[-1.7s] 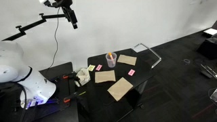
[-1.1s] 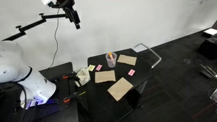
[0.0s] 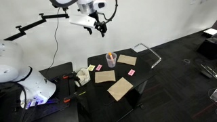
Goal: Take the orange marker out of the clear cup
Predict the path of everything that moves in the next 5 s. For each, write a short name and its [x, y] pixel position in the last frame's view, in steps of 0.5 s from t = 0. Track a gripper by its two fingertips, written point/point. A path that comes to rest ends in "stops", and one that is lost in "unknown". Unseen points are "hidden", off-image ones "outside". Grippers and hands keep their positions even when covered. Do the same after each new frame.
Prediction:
gripper: [103, 36]/[92, 34] [106, 39]/[94, 38] [105, 39]/[94, 38] [109, 37]/[97, 37] [112, 39]/[101, 41] [112, 43]/[101, 45] [112, 43]/[101, 45] [111, 45]/[102, 48] [113, 49]/[106, 51] [113, 50]/[109, 52] [113, 52]/[109, 54]

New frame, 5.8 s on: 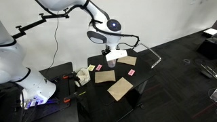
orange marker: [112, 58] [112, 58] [112, 58] [112, 58] [112, 58] [112, 58] [112, 57] [112, 52] [109, 45] [102, 40] [94, 37]
gripper: [112, 55]/[108, 56] [113, 56]/[109, 57] [113, 56]/[109, 57] [114, 57]/[109, 58] [114, 57]/[110, 58] [113, 57]/[112, 57] [115, 56]/[113, 56] [114, 50]/[112, 51] [110, 43]/[108, 44] [103, 35]/[101, 36] [94, 34]/[92, 34]

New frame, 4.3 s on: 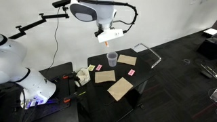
orange marker: [106, 41] [97, 38] [90, 39] [88, 43] [90, 49] [94, 55] [95, 55] [96, 55] [98, 58] [100, 60] [99, 61]
gripper: [107, 39]/[104, 39] [99, 34]/[96, 34] [91, 36]/[88, 36] [87, 42]/[85, 42] [93, 48]/[91, 48] [95, 54]/[93, 54] [96, 54]/[94, 54] [98, 55]/[96, 54] [100, 57]/[98, 57] [101, 58]/[99, 57] [104, 58]/[97, 55]

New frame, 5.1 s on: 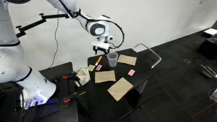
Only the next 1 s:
gripper: [105, 57]/[97, 55] [105, 51]/[96, 49] [103, 43]/[93, 43]

